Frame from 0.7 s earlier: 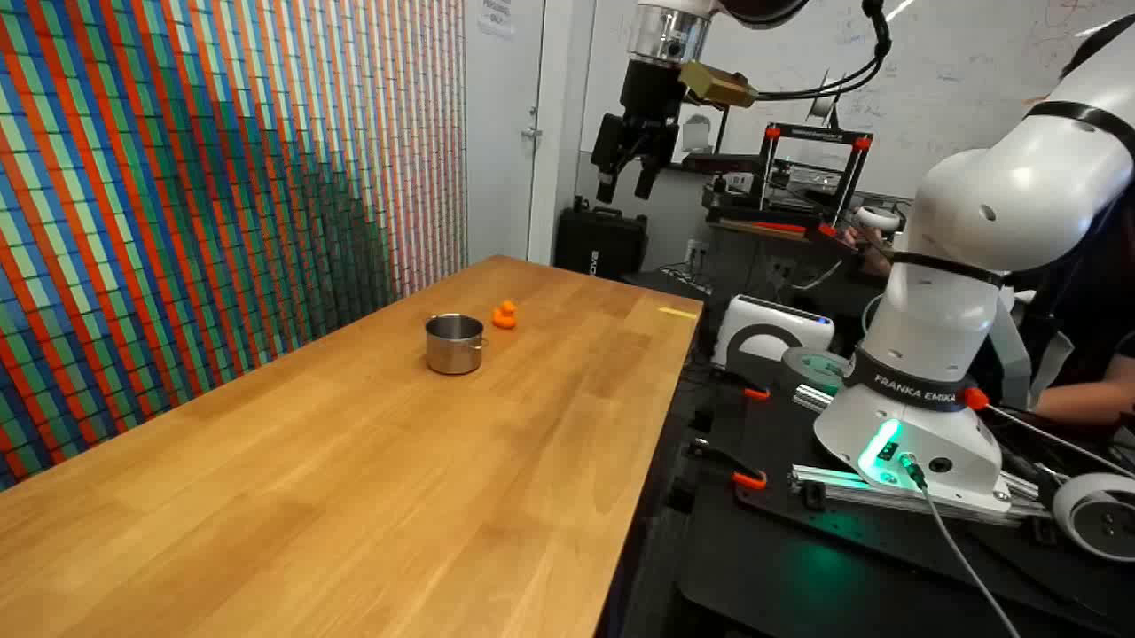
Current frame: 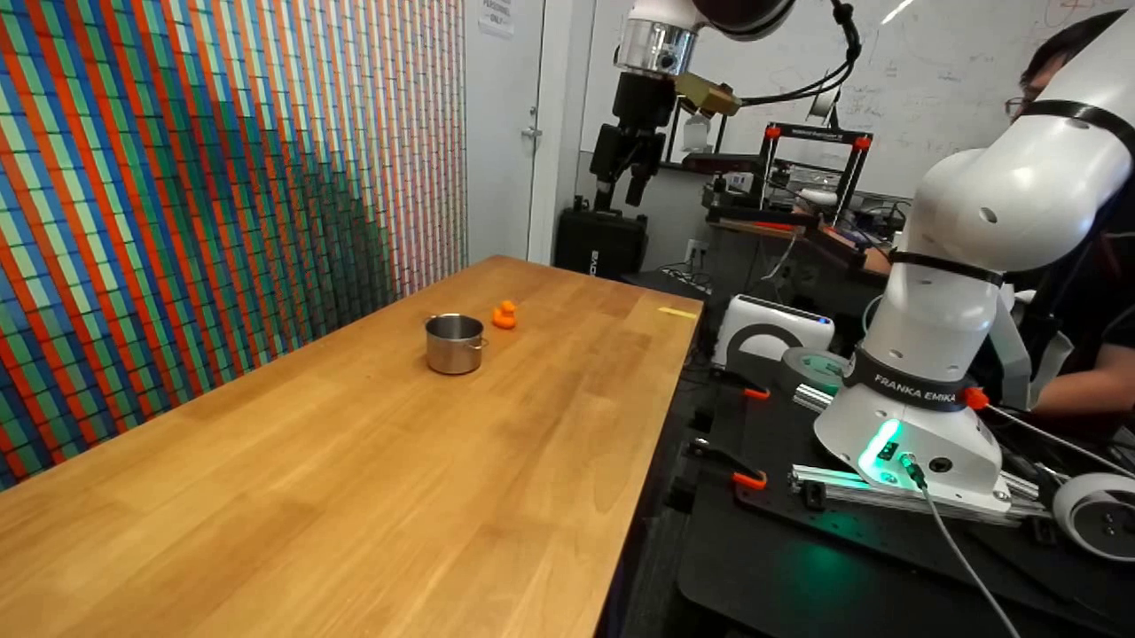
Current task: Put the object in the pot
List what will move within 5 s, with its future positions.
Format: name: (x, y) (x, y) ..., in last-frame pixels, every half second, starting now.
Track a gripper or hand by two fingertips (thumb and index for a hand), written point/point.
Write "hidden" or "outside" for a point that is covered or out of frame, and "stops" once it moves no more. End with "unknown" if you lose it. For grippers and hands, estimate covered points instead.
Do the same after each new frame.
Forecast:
orange rubber duck: (504, 315) (504, 315) (504, 315) (504, 315) (501, 314) (496, 309) (491, 304) (480, 313) (466, 327) (453, 341) (453, 345)
human hand: outside outside (724, 225)/(715, 230) (722, 244)/(711, 248) (724, 250)/(712, 253) (728, 238)/(717, 240) (733, 225)/(722, 227) (737, 216)/(726, 217) (740, 209)/(729, 209) (743, 203)/(732, 201) (783, 169)/(772, 175)
gripper: (631, 204)/(602, 210) (586, 218)/(566, 222) (531, 251)/(510, 258) (516, 280)/(496, 292) (517, 299)/(497, 315) (507, 322)/(494, 333) (498, 316)/(488, 323) (473, 291)/(461, 295) (453, 298)/(440, 302) (460, 304)/(432, 313) (473, 261)/(442, 265)

